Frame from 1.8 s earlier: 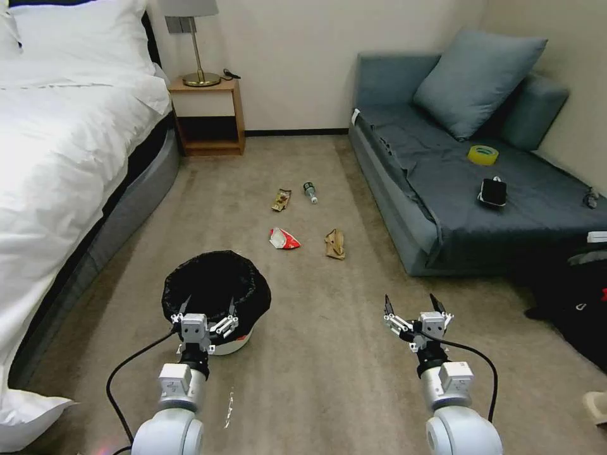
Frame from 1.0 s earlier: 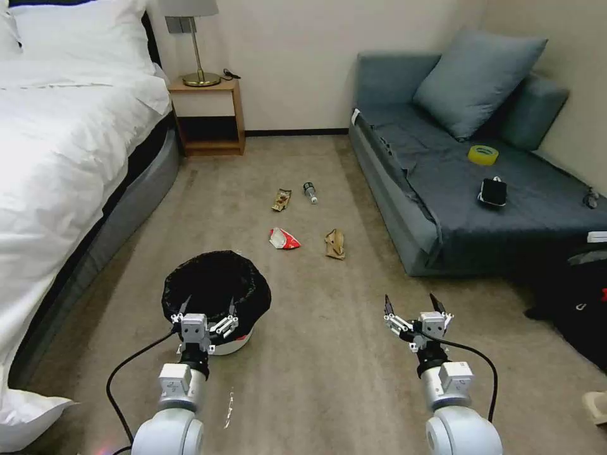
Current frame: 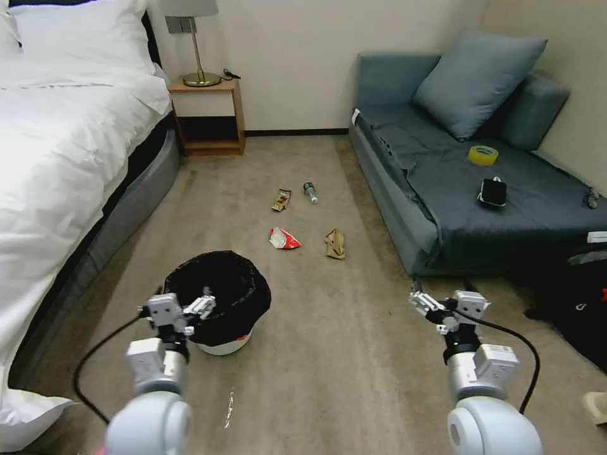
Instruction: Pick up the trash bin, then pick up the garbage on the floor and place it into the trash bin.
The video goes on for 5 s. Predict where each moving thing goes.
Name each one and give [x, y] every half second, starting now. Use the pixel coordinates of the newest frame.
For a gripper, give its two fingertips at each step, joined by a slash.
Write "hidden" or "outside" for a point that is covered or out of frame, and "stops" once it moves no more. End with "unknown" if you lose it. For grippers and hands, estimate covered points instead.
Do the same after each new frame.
trash bin with black liner: [217, 301] [217, 301] [217, 301] [217, 301] [217, 301] [219, 301] [222, 301] [206, 295] [186, 308] [175, 317] [167, 313]
crumpled brown paper bag: [335, 244] [335, 244] [335, 244] [335, 244] [335, 244] [336, 244] [337, 245] [335, 244] [335, 244] [335, 249] [339, 278]
red and white wrapper: [284, 239] [284, 239] [284, 239] [284, 239] [284, 239] [285, 240] [285, 240] [284, 239] [284, 239] [283, 245] [281, 272]
small plastic bottle with green label: [310, 192] [310, 192] [310, 192] [310, 192] [310, 192] [312, 193] [312, 193] [311, 193] [310, 192] [310, 196] [311, 213]
gold snack wrapper: [282, 200] [282, 200] [282, 200] [282, 200] [282, 200] [283, 200] [284, 200] [282, 200] [282, 200] [281, 203] [279, 222]
robot's left gripper: [156, 293]/[203, 285] [129, 299]/[176, 285] [140, 293]/[179, 277] [160, 306]/[194, 290] [158, 313]/[190, 295] [173, 308]/[190, 299] [183, 307]/[184, 306] [166, 299]/[168, 298] [132, 310]/[133, 309] [120, 318]/[122, 317] [116, 316]/[118, 315]
robot's right gripper: [469, 283]/[419, 277] [472, 282]/[422, 275] [470, 280]/[420, 273] [472, 280]/[423, 273] [469, 281]/[420, 274] [472, 282]/[423, 274] [475, 278]/[426, 271] [486, 267]/[436, 258] [488, 260]/[438, 251] [474, 260]/[425, 254] [472, 262]/[423, 257]

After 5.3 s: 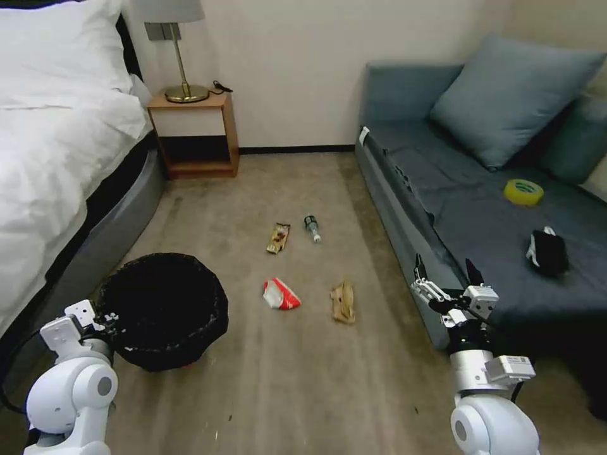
trash bin with black liner: [162, 311] [164, 310] [165, 306] [165, 300] [166, 295] [164, 296] [163, 297] [162, 297] [166, 296] [177, 303] [182, 306]
crumpled brown paper bag: [342, 302] [350, 360] [352, 372] [352, 372] [352, 372] [352, 372] [354, 372] [357, 373] [360, 342] [258, 284] [194, 283]
red and white wrapper: [280, 295] [277, 349] [276, 359] [276, 359] [276, 359] [276, 359] [276, 359] [276, 359] [276, 359] [276, 359] hidden
small plastic bottle with green label: [312, 227] [313, 261] [313, 268] stops
gold snack wrapper: [278, 238] [275, 274] [274, 282] stops
robot's left gripper: [108, 315]/[109, 314] [109, 314]/[111, 313] [122, 298]/[124, 297] [112, 292]/[114, 292] [111, 297]/[112, 297] [109, 299]/[110, 299] [108, 299]/[109, 298] [107, 299]/[109, 298] [112, 299]/[114, 298] [127, 305]/[129, 305] [131, 307]/[132, 307]
robot's right gripper: [467, 263]/[419, 258] [462, 261]/[414, 257] [414, 293]/[375, 287] [387, 345]/[352, 345] [380, 353]/[348, 356] [379, 366]/[347, 370] [367, 369]/[344, 372] [362, 372]/[356, 373] [356, 340]/[355, 340] [251, 260]/[250, 260] [195, 290]/[195, 290]

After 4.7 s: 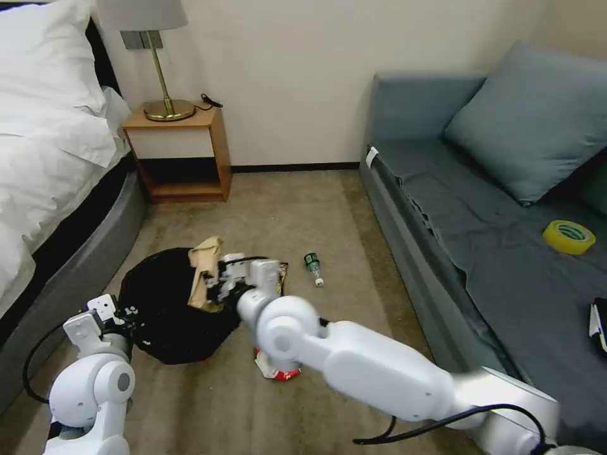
trash bin with black liner: [180, 305] [184, 306] [185, 306] [181, 306] [176, 307] [171, 308] [170, 310] stops
crumpled brown paper bag: [206, 275] [186, 289] [187, 300] [193, 317] [187, 318] [182, 318] stops
red and white wrapper: [276, 359] hidden hidden [276, 359] [276, 359] [276, 359] [276, 359] [276, 359] [272, 360] [269, 361] [265, 349]
robot's left gripper: [128, 307]/[130, 306] [131, 308]/[133, 307] [132, 308]/[134, 307] [129, 308]/[131, 307] [119, 307]/[121, 306] [117, 311]/[118, 310] [116, 313]/[117, 313] stops
robot's right gripper: [207, 278]/[207, 278] [193, 295]/[187, 296] [202, 291]/[173, 300] [220, 260]/[177, 270] [294, 262]/[261, 276] [294, 320]/[268, 340] [284, 349]/[260, 372] [293, 351]/[269, 373] [286, 356]/[274, 366] [277, 360]/[277, 360] [274, 349]/[274, 349]

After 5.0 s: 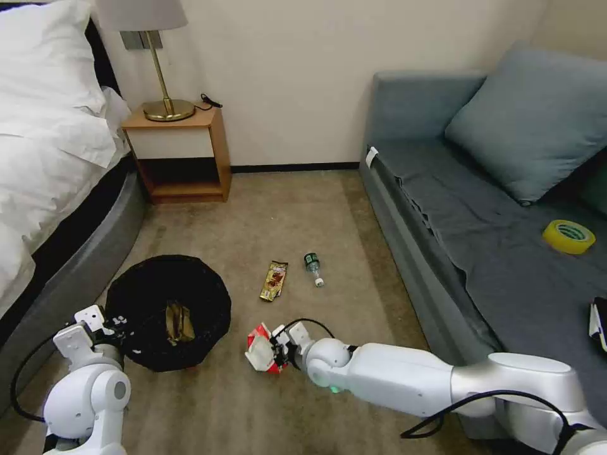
trash bin with black liner: [169, 313] [174, 314] [181, 316] [181, 316] [180, 315] [177, 313] [171, 310] stops
crumpled brown paper bag: [179, 322] [183, 324] [190, 326] [191, 326] [190, 325] [188, 322] [183, 319] stops
red and white wrapper: [265, 349] [280, 308] [234, 269] [180, 296] [174, 317] [176, 330] [168, 328] stops
small plastic bottle with green label: [313, 268] [313, 268] hidden [313, 268] hidden hidden [313, 268] [313, 269] [313, 278] [314, 300] [316, 320]
gold snack wrapper: [274, 282] [274, 282] [274, 282] [274, 282] [274, 282] [274, 282] [274, 282] [274, 282] [273, 292] [271, 316] [269, 336]
robot's left gripper: [115, 317]/[116, 316] [120, 316]/[121, 315] [130, 319]/[131, 318] [132, 318]/[134, 317] [130, 317]/[131, 316] [125, 315]/[126, 314] [117, 313]/[119, 313] stops
robot's right gripper: [274, 349]/[274, 349] [302, 309]/[301, 309] [259, 260]/[259, 260] [189, 305]/[188, 305] [199, 293]/[178, 305] [277, 196]/[238, 210] [434, 175]/[382, 180] [445, 252]/[391, 253] [431, 262]/[379, 262] [426, 259]/[376, 261] [424, 259]/[374, 261]

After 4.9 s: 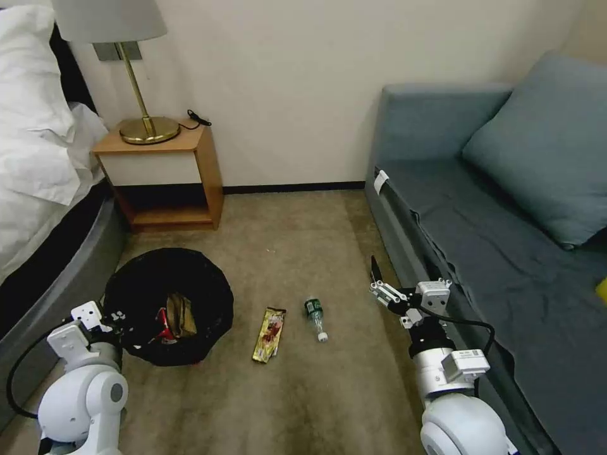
trash bin with black liner: [169, 306] [168, 309] [167, 312] [167, 315] [167, 316] [167, 317] [167, 318] [171, 319] stops
crumpled brown paper bag: [180, 315] [179, 318] [178, 321] [177, 323] [177, 325] [176, 326] [176, 326] [180, 328] hidden hidden hidden
red and white wrapper: [166, 326] [165, 329] [165, 331] [164, 334] [164, 335] [163, 336] [163, 337] [167, 338] [170, 339] stops
small plastic bottle with green label: [316, 318] [317, 326] [318, 333] [319, 338] [319, 338] [319, 338] [320, 338] [287, 283] [232, 287] [174, 309] [181, 316]
gold snack wrapper: [269, 335] [269, 342] [269, 350] [268, 356] stops
robot's left gripper: [114, 311]/[116, 310] [114, 309]/[115, 308] [113, 316]/[114, 315] [115, 320]/[117, 319] [115, 323]/[116, 322] [114, 322]/[115, 321] [113, 322]/[115, 321] [115, 323]/[117, 322] [123, 323]/[124, 322] stops
robot's right gripper: [425, 259]/[375, 261] [408, 254]/[362, 257] [356, 261]/[322, 265] [340, 302]/[311, 310] [333, 315]/[307, 325] [334, 326]/[310, 337] [326, 331]/[315, 335] [308, 283]/[301, 285] [201, 264]/[191, 266] [182, 306]/[165, 314] [197, 295]/[158, 314]

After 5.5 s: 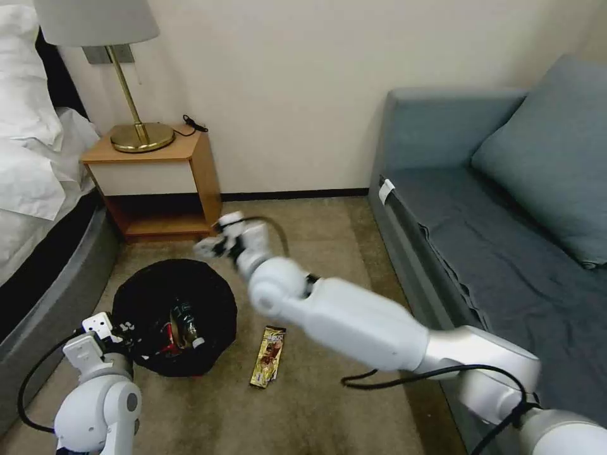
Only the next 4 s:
gold snack wrapper: [268, 356] [268, 356] [268, 356] [268, 356] [267, 356] [268, 352] [268, 347] [273, 316] [243, 265]
robot's right gripper: [249, 219]/[211, 229] [305, 265]/[275, 274] [296, 334]/[268, 348] [291, 351]/[265, 369] [288, 353]/[261, 371] [282, 356]/[263, 370] [275, 358]/[271, 361] [275, 349]/[275, 349] [278, 259]/[278, 259]

